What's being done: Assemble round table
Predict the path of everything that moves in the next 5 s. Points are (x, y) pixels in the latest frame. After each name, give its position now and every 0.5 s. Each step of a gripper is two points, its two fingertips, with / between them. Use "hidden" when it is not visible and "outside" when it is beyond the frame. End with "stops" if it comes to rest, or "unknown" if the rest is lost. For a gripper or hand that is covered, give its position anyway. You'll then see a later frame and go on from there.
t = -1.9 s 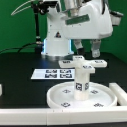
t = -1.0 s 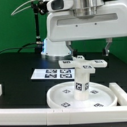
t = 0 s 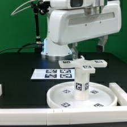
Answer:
white cross-shaped table base: (83, 64) (83, 64) (83, 64) (82, 64) (82, 64) (81, 64) (80, 64) (80, 64) (82, 64) (83, 65) (83, 64)
gripper: (79, 58)/(97, 52) (78, 62)/(90, 56) (74, 66)/(88, 60) (74, 68)/(87, 62) (76, 67)/(85, 63) (73, 67)/(86, 63) (72, 66)/(88, 65) (72, 66)/(88, 66) (75, 65)/(88, 67) (78, 65)/(87, 67) (81, 64)/(84, 68)

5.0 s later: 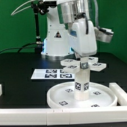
gripper: (81, 64)/(84, 68) (84, 65)/(80, 68) (86, 64)/(79, 69) (88, 56)/(83, 61) (84, 56)/(90, 61) (79, 58)/(94, 60) (74, 60)/(97, 58) (72, 63)/(94, 58) (76, 62)/(91, 56) (76, 64)/(88, 57) (75, 70)/(87, 63)

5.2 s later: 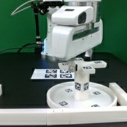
white cross-shaped table base: (82, 65) (79, 65) (79, 65) (79, 65) (80, 65) (81, 65) (82, 65) stops
white cylindrical table leg: (82, 84) (78, 84) (78, 84) (78, 84) (79, 84) (80, 84) (81, 84) stops
white round tabletop: (82, 97) (78, 97) (78, 97) (78, 97) (79, 97) (80, 97) (81, 97) (82, 97) stops
gripper: (75, 70)/(86, 63) (73, 70)/(84, 64) (74, 69)/(83, 65) (71, 69)/(85, 66) (71, 68)/(87, 66) (72, 67)/(87, 67) (75, 66)/(89, 68) (78, 66)/(88, 69) (81, 65)/(85, 69) (84, 65)/(82, 69) (85, 64)/(80, 69)

